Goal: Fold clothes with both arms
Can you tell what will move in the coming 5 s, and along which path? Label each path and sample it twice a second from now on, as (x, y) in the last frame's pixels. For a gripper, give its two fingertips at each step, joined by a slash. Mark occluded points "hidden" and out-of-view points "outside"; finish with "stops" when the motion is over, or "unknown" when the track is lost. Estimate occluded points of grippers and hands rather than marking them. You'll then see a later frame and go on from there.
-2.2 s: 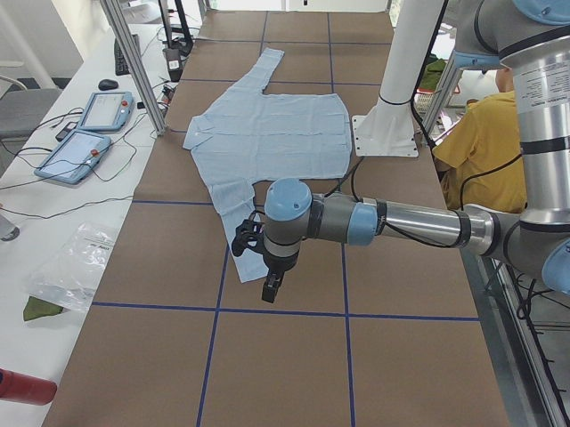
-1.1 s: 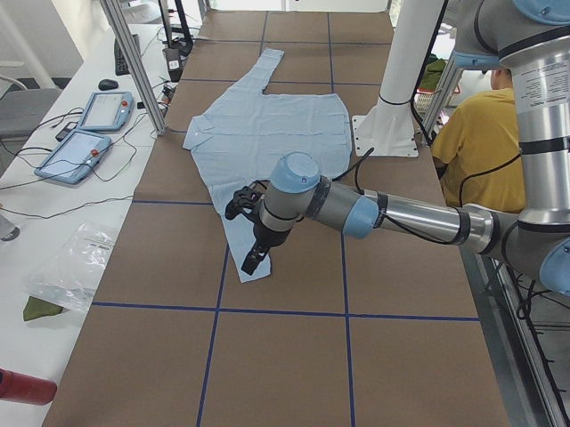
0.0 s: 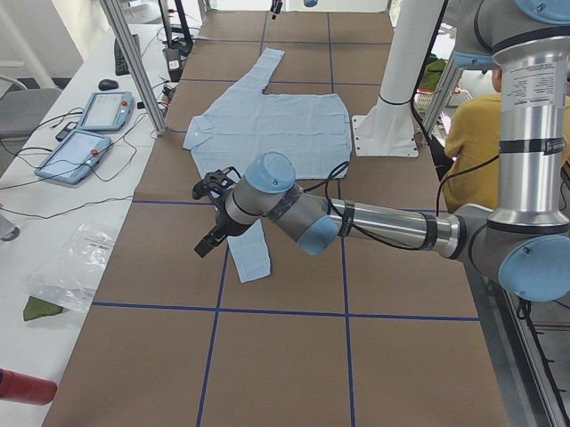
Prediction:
robot's right gripper: (273, 20)/(272, 13) (268, 35)/(268, 28) (265, 47)/(264, 41) (266, 51)/(265, 46) (266, 53)/(266, 48) (265, 51)/(265, 51) (258, 47)/(258, 47) (249, 36)/(249, 36) (239, 54)/(239, 54) (234, 79)/(234, 79) (234, 94)/(234, 94)

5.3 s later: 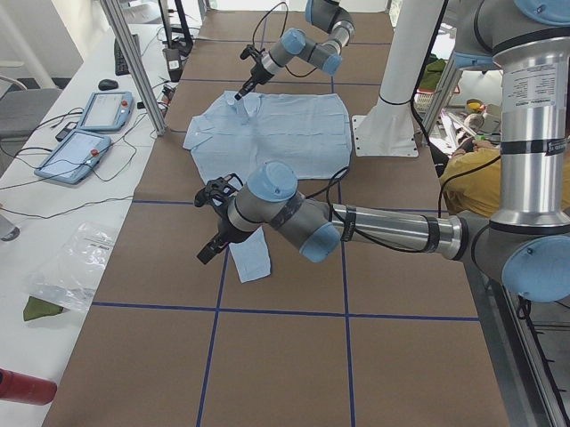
robot's left gripper: (204, 259)/(228, 238) (204, 260)/(228, 239) (204, 261)/(228, 240) (208, 253)/(232, 233) (227, 242)/(250, 223) (236, 268)/(253, 245) (243, 281)/(255, 256) (249, 282)/(258, 258) (256, 277)/(264, 254) (261, 274)/(268, 254) (269, 277)/(275, 259)
robot's right gripper: (236, 99)/(236, 99) (233, 113)/(233, 113) (223, 115)/(231, 107) (215, 100)/(224, 90) (231, 69)/(233, 60) (251, 48)/(249, 40) (259, 44)/(256, 38) stops

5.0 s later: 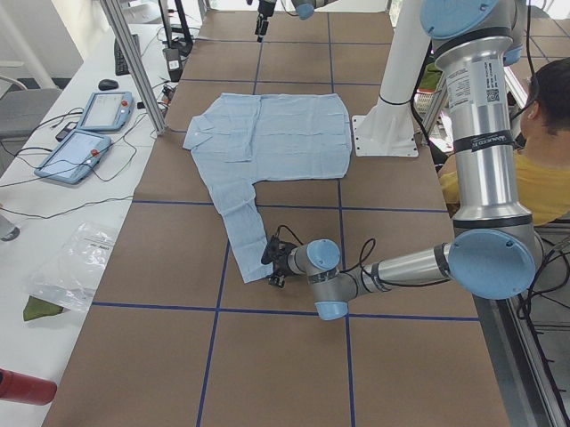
light blue long-sleeved shirt: (264, 149) (264, 149) (264, 149) (264, 149) (264, 149) (264, 149) (264, 148) (265, 144) (265, 140) stops
robot's left gripper: (268, 276)/(275, 259) (269, 277)/(275, 260) (268, 275)/(275, 259) (271, 275)/(276, 260) (273, 267)/(274, 264) (270, 259)/(270, 259) (256, 215)/(256, 215) (239, 157)/(239, 157) (242, 115)/(242, 115) (246, 103)/(246, 103) (256, 101)/(257, 100)

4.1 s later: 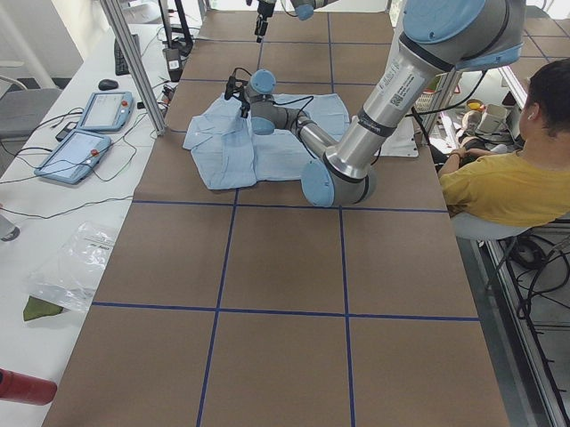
robot's left gripper: (243, 109)/(243, 109) (249, 102)/(249, 102) (258, 102)/(259, 97) (258, 112)/(264, 96) (265, 130)/(273, 114) (283, 147)/(290, 129) (314, 167)/(318, 149) (336, 176)/(335, 159) (338, 176)/(338, 172) stops
robot's right gripper: (258, 44)/(256, 37) (258, 44)/(256, 37) (258, 44)/(256, 37) (257, 44)/(256, 38) (265, 61)/(267, 55) (294, 82)/(296, 75) (314, 88)/(317, 79) stops

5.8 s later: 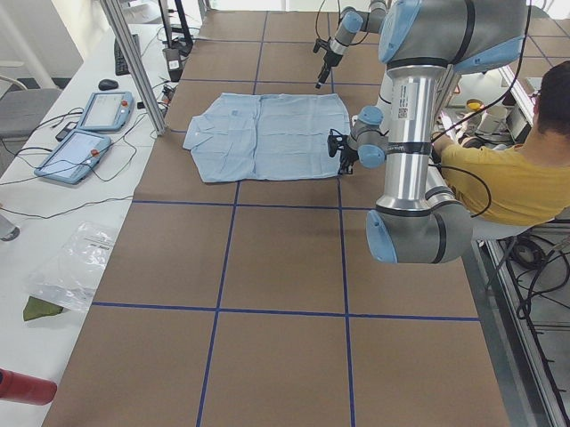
light blue long-sleeved shirt: (267, 137) (267, 137) (266, 136) (266, 136) (266, 136) (266, 136) (266, 136) (266, 136) (269, 132) (273, 124) (275, 128)
robot's left gripper: (338, 171)/(338, 171) (334, 164)/(334, 164) (332, 162)/(332, 162) (330, 162)/(330, 162) (330, 162)/(330, 162) (330, 162)/(329, 162) (329, 162)/(329, 162) (330, 162)/(330, 162) (331, 153)/(331, 153) (348, 113)/(348, 113) (337, 98)/(337, 98)
robot's right gripper: (318, 90)/(320, 81) (323, 92)/(325, 84) (326, 94)/(328, 88) (330, 95)/(331, 91) (333, 96)/(333, 93) (334, 97)/(334, 94) (334, 99)/(334, 96) (333, 97)/(333, 97) (334, 90)/(334, 90) (345, 60)/(345, 60) (334, 50)/(334, 50)

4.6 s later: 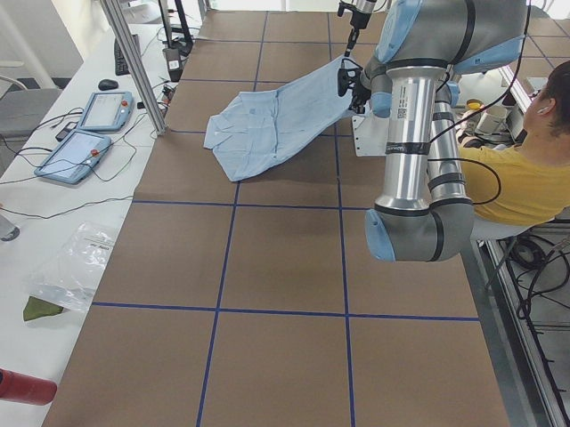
light blue long-sleeved shirt: (273, 123) (276, 129) (276, 133) (271, 133) (267, 134) stops
robot's left gripper: (350, 109)/(350, 108) (331, 101)/(331, 101) (293, 119)/(293, 118) (268, 137)/(268, 137) (252, 155)/(252, 154) (239, 165)/(239, 165) (234, 167)/(234, 167) (238, 169)/(244, 158) (264, 175)/(271, 157) (292, 178)/(296, 160) (297, 176)/(298, 165)
robot's right gripper: (345, 58)/(345, 58) (332, 50)/(332, 50) (298, 47)/(298, 47) (263, 65)/(263, 65) (249, 77)/(249, 77) (243, 87)/(243, 87) (242, 88)/(242, 87) (241, 88)/(245, 82) (241, 87)/(248, 77) stops

